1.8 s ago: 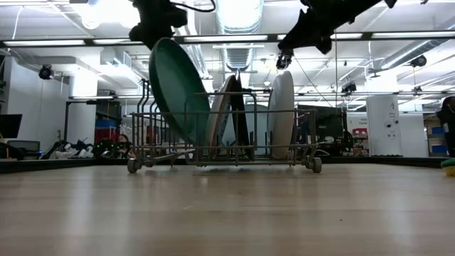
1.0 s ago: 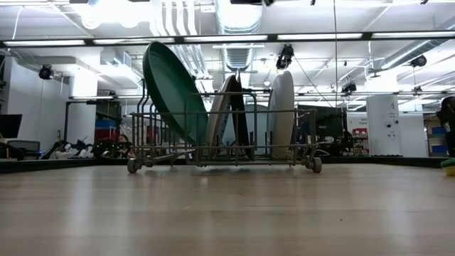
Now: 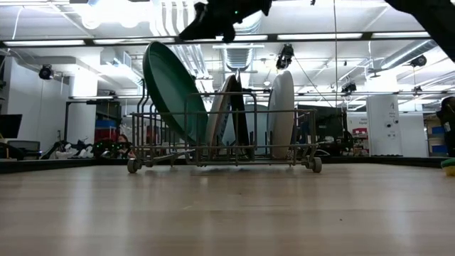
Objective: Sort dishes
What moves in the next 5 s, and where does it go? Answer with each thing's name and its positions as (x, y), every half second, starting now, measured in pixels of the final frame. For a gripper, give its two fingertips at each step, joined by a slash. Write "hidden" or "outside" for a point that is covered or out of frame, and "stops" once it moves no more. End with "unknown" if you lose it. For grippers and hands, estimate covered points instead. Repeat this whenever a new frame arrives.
large green plate: (176, 94) (176, 94) (175, 94) (169, 93) (164, 85) (161, 76) (164, 83) (168, 94) (167, 97) stops
robot's right gripper: (181, 36)/(181, 35) (170, 59)/(169, 49) (168, 57)/(168, 53) (170, 55)/(170, 54) (170, 46)/(170, 46) (168, 38)/(168, 38) (177, 32)/(177, 32) (180, 56)/(180, 56) (184, 62)/(183, 56) (202, 63)/(201, 53) (228, 38)/(226, 38)

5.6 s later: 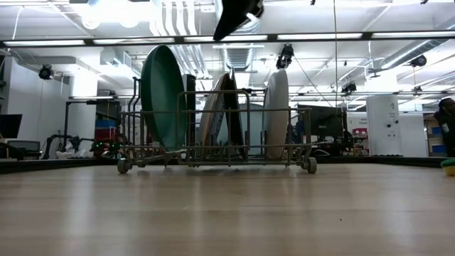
robot's right gripper: (215, 39)/(215, 39) (206, 64)/(206, 64) (229, 82)/(229, 82) (224, 83)/(224, 83) (220, 96)/(220, 96) (212, 90)/(212, 90) (213, 88)/(213, 88) (233, 15)/(233, 15) outside outside outside

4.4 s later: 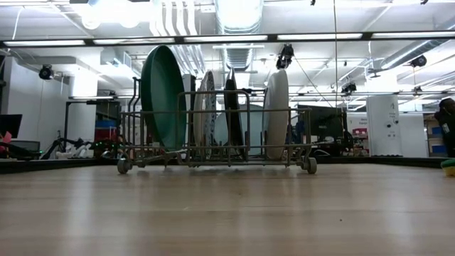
robot's left gripper: outside outside (109, 10)/(109, 10) (104, 26)/(104, 26) (115, 83)/(115, 83) (101, 95)/(101, 95) (101, 102)/(101, 102) (102, 105)/(102, 105) (102, 112)/(102, 112) (103, 116)/(103, 116) (103, 116)/(103, 116)
robot's right gripper: outside outside (366, 8)/(366, 8) (364, 12)/(364, 12) (363, 13)/(363, 13) (354, 31)/(354, 31) (354, 39)/(354, 39) stops

